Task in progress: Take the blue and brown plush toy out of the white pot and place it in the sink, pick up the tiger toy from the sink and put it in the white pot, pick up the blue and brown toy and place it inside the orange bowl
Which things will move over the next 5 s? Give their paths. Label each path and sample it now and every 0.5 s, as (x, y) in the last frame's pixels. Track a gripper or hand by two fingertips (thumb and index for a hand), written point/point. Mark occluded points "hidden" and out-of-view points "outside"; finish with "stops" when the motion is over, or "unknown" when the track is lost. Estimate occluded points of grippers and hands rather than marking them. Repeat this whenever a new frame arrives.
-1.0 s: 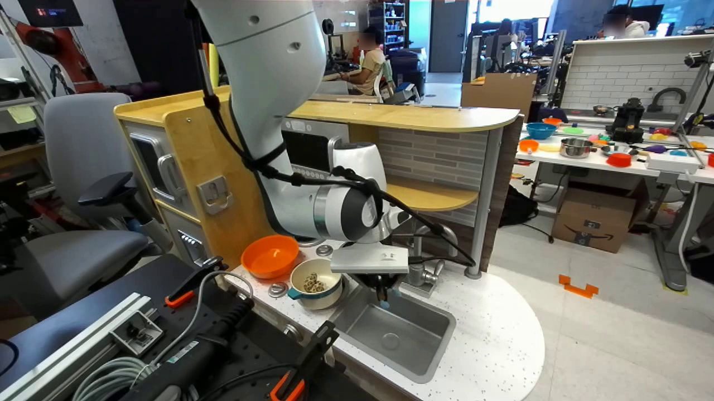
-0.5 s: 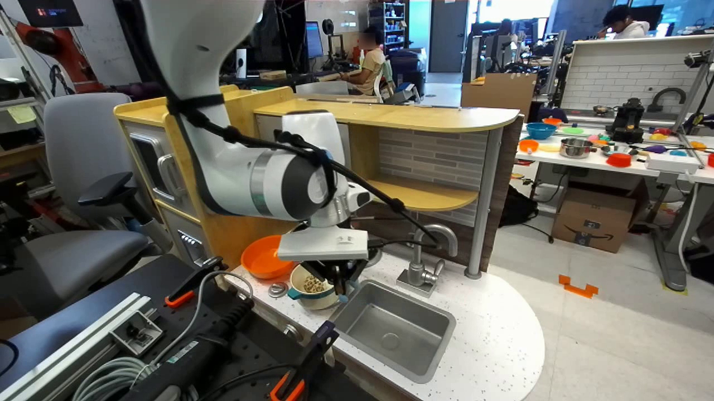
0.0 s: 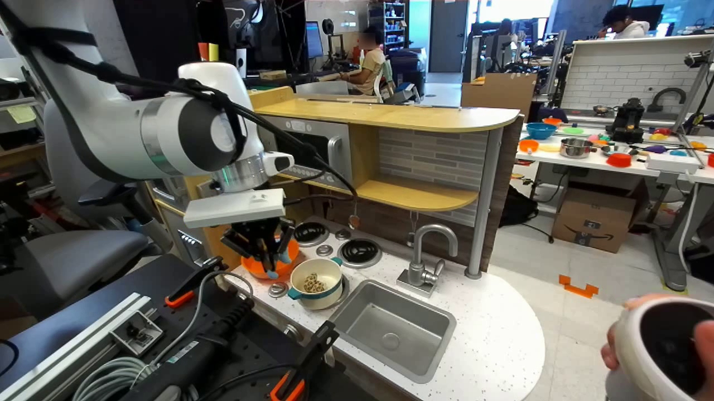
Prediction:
blue and brown plush toy: (277, 262) (262, 247) (250, 235) (260, 244) (260, 247) (265, 253) (269, 259) stops
human hand: (700, 324)/(626, 304) (637, 305)/(586, 314) (576, 287)/(547, 321) (528, 275)/(511, 308) (537, 283)/(523, 315) (525, 282)/(515, 271) (606, 307)/(588, 326) (665, 325)/(640, 368) outside outside outside
gripper: (271, 265)/(265, 266) (236, 244)/(231, 245) (250, 243)/(246, 244) (260, 250)/(256, 251) (259, 253)/(255, 254) (271, 257)/(258, 259) (280, 246)/(250, 252) (285, 245)/(251, 251) (300, 252)/(260, 256) (317, 245)/(270, 239) (316, 259)/(263, 246)

